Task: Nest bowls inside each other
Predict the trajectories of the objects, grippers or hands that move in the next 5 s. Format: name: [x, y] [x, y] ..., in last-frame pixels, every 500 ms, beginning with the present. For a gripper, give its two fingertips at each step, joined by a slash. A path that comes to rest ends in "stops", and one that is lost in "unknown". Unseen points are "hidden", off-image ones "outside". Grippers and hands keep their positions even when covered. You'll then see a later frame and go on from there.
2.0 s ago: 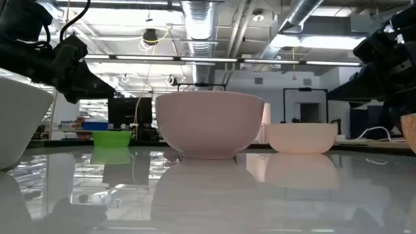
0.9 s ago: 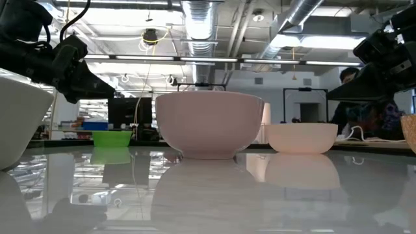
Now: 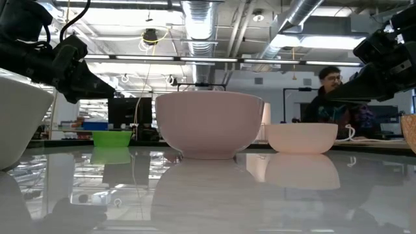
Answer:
peach bowl: [302, 138] [302, 138] [302, 138] [302, 138] [302, 138] [302, 138] [300, 138] [296, 138] [294, 138] [291, 138] [247, 94]
robot's right gripper: [327, 102]/[326, 103] [327, 102]/[326, 103] [326, 101]/[325, 102] [309, 53]/[309, 54] [305, 74]/[309, 75] [314, 107]/[329, 107] [320, 132]/[336, 130] [306, 116]/[320, 117] [304, 134]/[319, 134] [305, 136]/[306, 136] [267, 79]/[268, 79]

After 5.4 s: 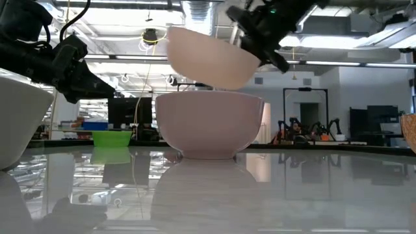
peach bowl: [213, 60] [202, 81] [205, 98] [208, 111] [214, 113] stops
robot's right gripper: [230, 74]/[230, 74] [228, 93]/[228, 93] [237, 105]/[237, 105] [235, 108]/[240, 110] [233, 95]/[250, 100] [228, 76]/[244, 82] [231, 59]/[240, 61] [237, 77]/[237, 77] [237, 82]/[238, 82] [240, 98]/[240, 98] [211, 90]/[212, 90]

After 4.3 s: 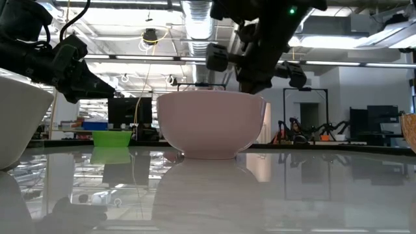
robot's right gripper: [239, 97]/[240, 98] [222, 95]/[223, 95] [207, 101]/[208, 101] [199, 99]/[199, 99] [199, 59]/[200, 60] [214, 64]/[215, 64] [212, 74]/[213, 74] [129, 1]/[130, 3] outside outside outside/[47, 60]

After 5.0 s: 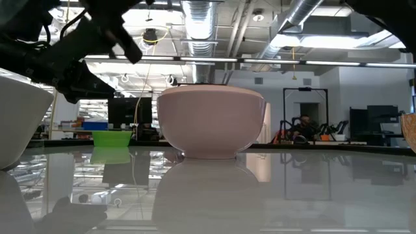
light grey bowl: [3, 122] [3, 122] [3, 122] [42, 85] [133, 7] [159, 33] [185, 59] [205, 82] [206, 94] [214, 108] [213, 110]
robot's right gripper: outside/[49, 55] outside/[49, 108] [12, 103]/[45, 113] [21, 48]/[23, 49] [160, 8]/[160, 9] [205, 35]/[206, 35] [226, 64]/[227, 65] [226, 87]/[227, 87] [225, 87]/[226, 88] [226, 90]/[235, 95] [237, 80]/[247, 85]

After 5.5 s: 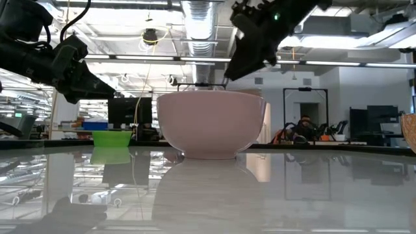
orange patterned bowl: [413, 133] [413, 133] [413, 133] [413, 133] [413, 133] [413, 133] [413, 133] [413, 133] [413, 131] [407, 112] [385, 54]
robot's right gripper: [225, 75]/[230, 78] [217, 85]/[218, 85] [215, 96]/[215, 96] [215, 56]/[215, 56] [216, 42]/[216, 43] [359, 19]/[359, 20] outside outside outside outside [396, 69]/[396, 70]

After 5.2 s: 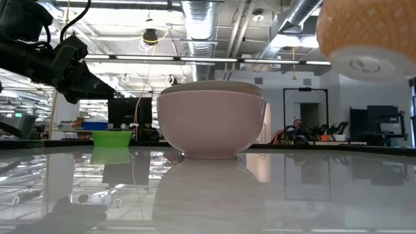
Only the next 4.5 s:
orange patterned bowl: [377, 31] [344, 16] [247, 9] [226, 36] [209, 67] [205, 88] hidden hidden hidden hidden
robot's right gripper: [390, 61]/[390, 62] [342, 45]/[342, 47] [257, 28]/[257, 29] [241, 49]/[242, 50] [226, 74]/[227, 74] [226, 95]/[227, 95] [231, 106]/[232, 107] [234, 114]/[236, 114] [222, 95]/[231, 99] [188, 70]/[196, 73]

